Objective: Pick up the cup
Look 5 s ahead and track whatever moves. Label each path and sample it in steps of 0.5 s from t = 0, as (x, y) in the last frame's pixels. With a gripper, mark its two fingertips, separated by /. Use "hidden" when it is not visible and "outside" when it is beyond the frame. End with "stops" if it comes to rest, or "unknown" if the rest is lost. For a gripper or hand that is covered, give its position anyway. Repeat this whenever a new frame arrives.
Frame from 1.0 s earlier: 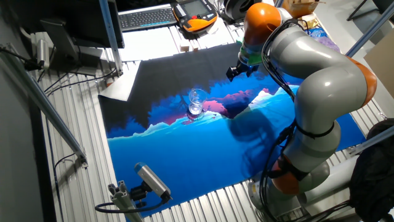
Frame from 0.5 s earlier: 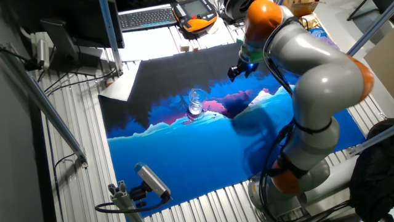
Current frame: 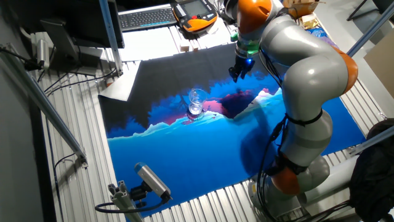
gripper: (234, 81)/(241, 78) (237, 80)/(239, 79) (238, 80)/(238, 80) (238, 79)/(238, 79) (238, 79)/(238, 79) (237, 80)/(237, 80) (225, 80)/(229, 79) (213, 87)/(221, 85) (204, 92)/(213, 90) (200, 96)/(209, 94) (201, 98)/(207, 96)

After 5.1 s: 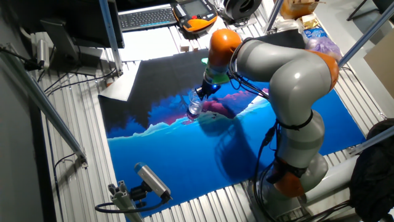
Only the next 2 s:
clear plastic cup: (196, 102) (195, 102) (196, 100) (200, 94) (202, 92)
gripper: (201, 98)/(206, 97) (203, 98)/(203, 98) (204, 95)/(205, 95) (208, 89)/(209, 89) (209, 87)/(210, 87)

